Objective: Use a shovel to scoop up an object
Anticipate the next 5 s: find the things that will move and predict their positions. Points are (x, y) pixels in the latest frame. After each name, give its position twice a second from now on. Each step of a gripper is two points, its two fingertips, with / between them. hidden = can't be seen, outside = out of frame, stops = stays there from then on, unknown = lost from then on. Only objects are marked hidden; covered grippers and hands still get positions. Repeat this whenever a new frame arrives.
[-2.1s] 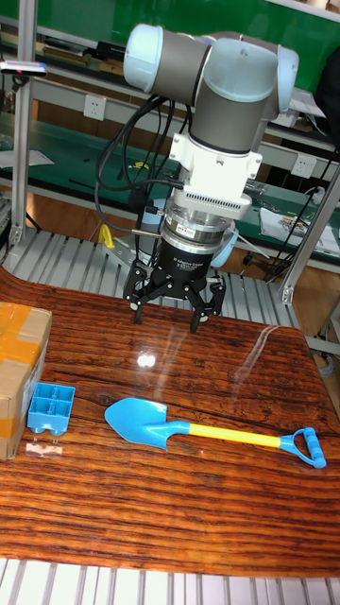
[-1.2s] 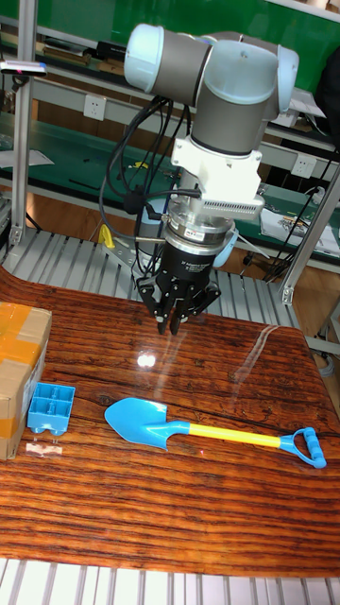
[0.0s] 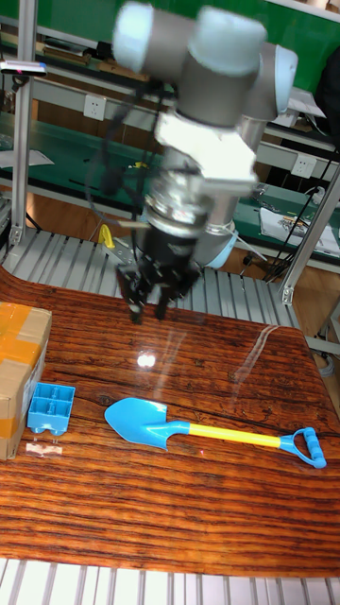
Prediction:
black two-finger gripper: (138, 323)/(159, 319) (123, 310)/(147, 306) (116, 303)/(141, 299) (125, 315)/(149, 310) (139, 334)/(163, 328) (150, 344)/(173, 337) (165, 357)/(190, 346) (182, 369)/(209, 354) (189, 382)/(211, 364) (197, 397)/(213, 377) (204, 409)/(214, 388)

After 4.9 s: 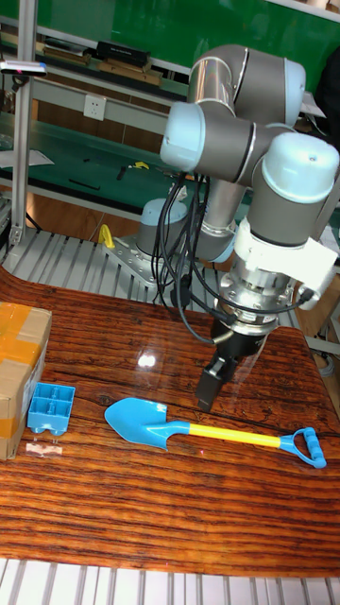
black two-finger gripper: (204, 409)/(214, 388) (199, 411)/(208, 389) (206, 413)/(214, 391) (213, 414)/(221, 392) (222, 417)/(228, 395) (231, 421)/(235, 398) (235, 422)/(239, 399) (235, 421)/(239, 399) (238, 429)/(241, 406) (242, 436)/(243, 412) (244, 441)/(245, 416)

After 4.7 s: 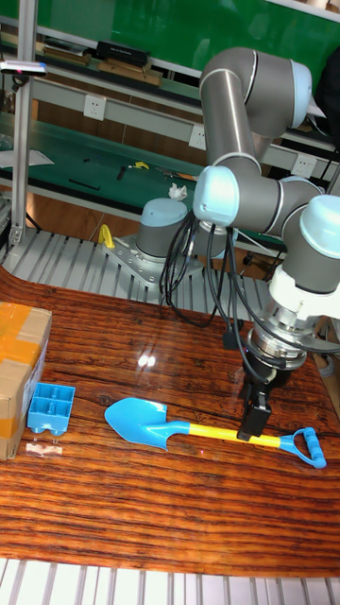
black two-finger gripper: (243, 439)/(244, 415) (245, 442)/(246, 418) (248, 445)/(248, 420) (250, 447)/(250, 423) (245, 446)/(244, 422) (237, 447)/(236, 423) (234, 448)/(233, 423) stops

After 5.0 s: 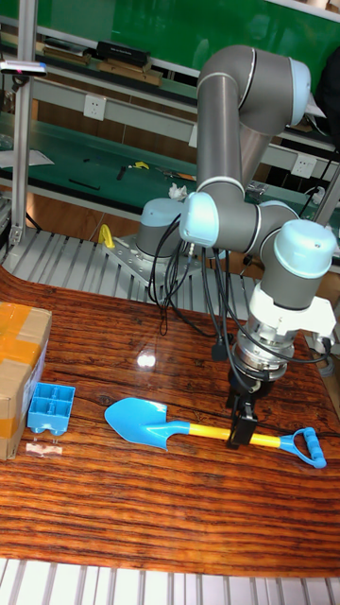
blue and yellow toy shovel: (215, 432) (215, 432) (215, 432) (215, 432) (216, 430) (219, 421) (221, 411) (225, 407) (229, 409) (233, 411) (235, 413)
black two-finger gripper: (232, 448)/(232, 424) (237, 449)/(237, 425) (238, 448)/(238, 428) (238, 447)/(238, 431) (239, 445)/(240, 432) (241, 436)/(242, 424) (244, 428)/(244, 416) (246, 423)/(248, 412) (250, 425)/(252, 414) (254, 427)/(256, 416) (256, 429)/(257, 418)

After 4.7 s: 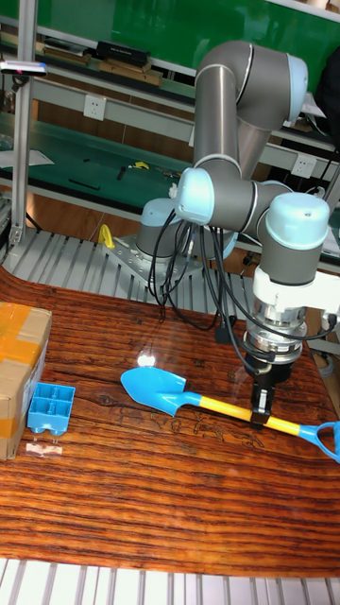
blue and yellow toy shovel: (234, 412) (235, 413) (236, 414) (237, 417) (240, 425) (243, 433) (241, 437) (230, 435) (223, 434) (219, 435) (212, 434)
black two-finger gripper: (256, 428)/(257, 417) (256, 429)/(257, 418) (257, 431)/(258, 420) (258, 433)/(259, 422) (262, 441)/(263, 430) (267, 449)/(267, 438) (265, 453)/(265, 441) (255, 451)/(255, 439) (247, 449)/(248, 438) (244, 448)/(244, 437) (237, 447)/(237, 436)

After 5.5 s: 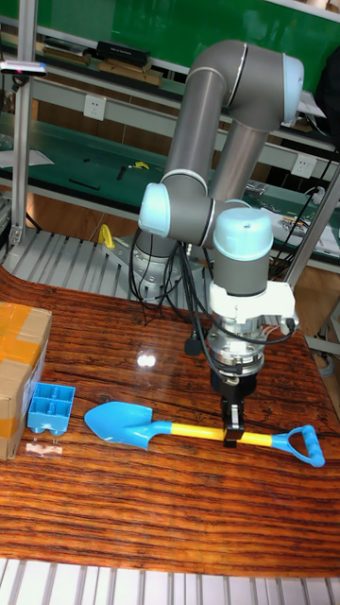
blue and yellow toy shovel: (205, 433) (197, 430) (188, 427) (186, 427) (185, 427) (185, 428) stops
blue toy block: (51, 408) (51, 408) (50, 407) (51, 402) (52, 398) stops
black two-finger gripper: (230, 447)/(230, 435) (222, 444)/(222, 432) (215, 441)/(215, 430) (211, 442)/(212, 430) (209, 442)/(209, 431) (208, 443)/(209, 432) (209, 444)/(210, 433) (211, 444)/(212, 433) stops

